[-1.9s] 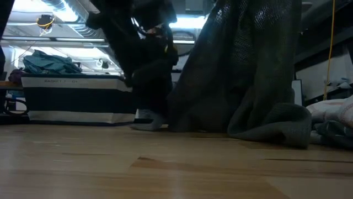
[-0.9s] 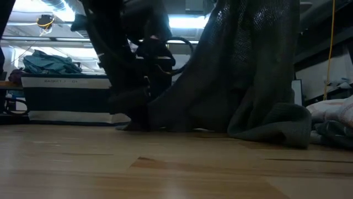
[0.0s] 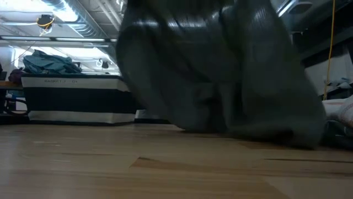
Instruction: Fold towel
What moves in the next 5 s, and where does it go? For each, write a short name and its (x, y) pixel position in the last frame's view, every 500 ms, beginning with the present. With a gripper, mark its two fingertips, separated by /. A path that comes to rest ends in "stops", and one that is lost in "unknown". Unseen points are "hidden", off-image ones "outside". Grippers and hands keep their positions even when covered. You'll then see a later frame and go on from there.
dark grey waffle towel: (221, 64) (172, 53) (187, 53) (198, 53) (200, 53) (201, 54) (207, 55) (208, 58) (199, 58) (206, 55) (214, 52)

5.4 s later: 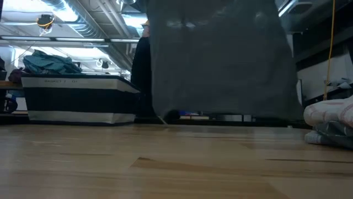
dark grey waffle towel: (220, 50) (218, 50) (218, 51) (224, 56) (229, 61) (232, 62) (234, 63) (236, 63) (236, 66) (241, 70) (245, 74)
left gripper: outside outside outside outside outside outside outside (183, 4)/(186, 2) (176, 13)/(179, 10) (172, 18)/(175, 16) (168, 23)/(172, 20)

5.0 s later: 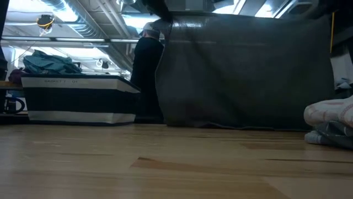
dark grey waffle towel: (245, 74) (245, 83) (245, 92) (244, 101) (247, 98) (254, 102) (245, 108) (245, 108) (242, 105) (241, 105) (240, 107)
left gripper: (168, 23)/(172, 20) (173, 39)/(176, 37) (177, 55)/(181, 54) (182, 72)/(185, 70) (187, 66)/(190, 64) (192, 81)/(195, 80) (184, 89)/(188, 87) (184, 89)/(187, 87) (183, 80)/(186, 78) (181, 81)/(184, 79) (178, 84)/(181, 83)
right gripper: (308, 19)/(312, 20) (308, 37)/(312, 38) (308, 56)/(312, 56) (308, 74)/(312, 75) (308, 66)/(312, 67) (307, 66)/(311, 67) (301, 85)/(305, 86) (304, 86)/(308, 86) (299, 80)/(303, 81) (299, 84)/(303, 84) (301, 90)/(305, 91)

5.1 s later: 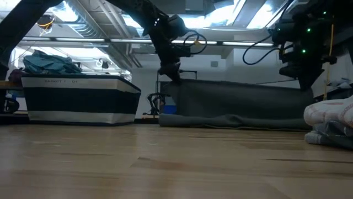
dark grey waffle towel: (240, 108) (238, 111) (237, 113) (236, 121) (236, 121) (236, 121) (236, 121) (236, 121) (226, 122) (201, 124) (169, 125)
left gripper: (178, 85)/(181, 83) (169, 93)/(172, 92) (161, 99)/(164, 98) (160, 106)/(163, 104) (152, 106)/(156, 105) (142, 106)/(146, 106) (153, 105)/(156, 104) (174, 113)/(177, 112) (164, 121)/(169, 121) (157, 108)/(162, 107) (165, 83)/(169, 82)
right gripper: (302, 92)/(306, 92) (307, 97)/(311, 97) (316, 99)/(319, 99) (323, 107)/(328, 107) (323, 108)/(329, 107) (314, 104)/(323, 106) (299, 99)/(313, 104) (287, 95)/(299, 100) (281, 92)/(293, 98) (281, 91)/(292, 97) (282, 88)/(291, 97)

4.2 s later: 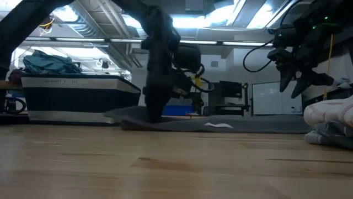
dark grey waffle towel: (220, 123) (188, 124) (163, 125) (163, 125) (160, 125) (155, 124) (155, 123) (161, 123) (162, 122) (163, 121) (161, 123)
left gripper: (153, 123)/(158, 123) (160, 98)/(165, 97) (170, 78)/(175, 77) (178, 76)/(183, 75) (179, 76)/(183, 75) (178, 76)/(183, 75) (178, 76)/(183, 75) (176, 71)/(181, 69) (164, 62)/(168, 61) (149, 59)/(153, 58) (140, 57)/(144, 56)
right gripper: (281, 92)/(292, 98) (281, 90)/(291, 97) (278, 88)/(287, 97) (270, 108)/(282, 114) (260, 111)/(267, 114) (245, 108)/(249, 108) (233, 108)/(238, 110) (232, 114)/(241, 117) (226, 101)/(237, 107) (231, 90)/(241, 96) (247, 101)/(255, 104)

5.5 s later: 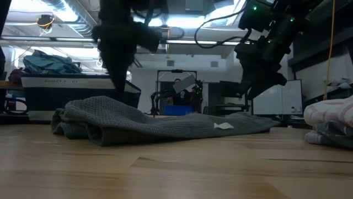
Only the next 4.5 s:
dark grey waffle towel: (161, 123) (161, 123) (152, 124) (199, 124) (199, 130) (203, 132) (208, 135) (212, 137) stops
left gripper: (120, 93)/(124, 90) (99, 119)/(109, 116) (119, 113)/(126, 111) (145, 108)/(151, 105) (134, 107)/(142, 101) (137, 91)/(144, 82) (140, 75)/(146, 62) (143, 60)/(148, 43) (144, 67)/(149, 63) (133, 64)/(138, 60)
right gripper: (237, 97)/(249, 100) (240, 121)/(251, 122) (226, 118)/(236, 122) (226, 116)/(236, 119) (234, 109)/(244, 112) (228, 97)/(236, 102) (222, 84)/(227, 91) (216, 71)/(218, 81) (255, 74)/(274, 78) (265, 99)/(279, 102)

